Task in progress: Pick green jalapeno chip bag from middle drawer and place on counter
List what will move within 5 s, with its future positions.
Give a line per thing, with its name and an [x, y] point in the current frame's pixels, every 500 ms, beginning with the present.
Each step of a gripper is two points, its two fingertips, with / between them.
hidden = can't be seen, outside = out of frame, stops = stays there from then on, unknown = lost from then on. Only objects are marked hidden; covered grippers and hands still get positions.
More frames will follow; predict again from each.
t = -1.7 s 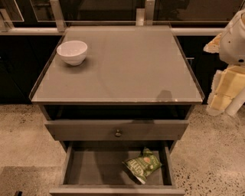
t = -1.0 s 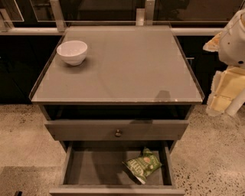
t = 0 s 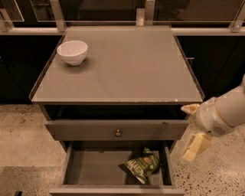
robot gripper: [185, 161]/[182, 109] [176, 170]/[176, 123] [173, 173]/[174, 128] [167, 177]/[171, 134] [162, 180]/[167, 139] [158, 182]/[163, 144] [153, 182]/[161, 147] [147, 181]/[159, 148] [141, 180]/[153, 148] [136, 178]/[148, 148] [132, 178]/[145, 149]

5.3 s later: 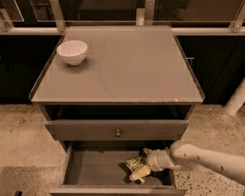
green jalapeno chip bag: [142, 165] [140, 165] [139, 166] [139, 165] [144, 165] [152, 165] [160, 165] [161, 162] [162, 153] [165, 137] [167, 122]
robot gripper: [131, 178]/[144, 149] [132, 172]/[139, 155] [133, 169]/[137, 158] [133, 167]/[136, 160] [140, 166]/[142, 160] [150, 167]/[152, 159] [160, 167]/[162, 158] [162, 164]/[164, 154] [164, 154]/[165, 144] [166, 138]/[168, 128] [168, 122]/[171, 112]

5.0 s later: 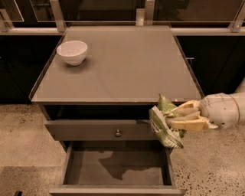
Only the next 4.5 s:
green jalapeno chip bag: [167, 122] [167, 118] [171, 104] [177, 85] [180, 73] [176, 71] [174, 72] [174, 74] [176, 80] [176, 85]
robot gripper: [168, 122]/[171, 112] [168, 118]/[170, 108] [171, 103]/[173, 93] [179, 82]/[180, 73] [181, 69]/[182, 61] [176, 65]/[176, 59] [173, 67]/[173, 60] [174, 70]/[174, 58] [178, 78]/[176, 54] [181, 84]/[177, 51]

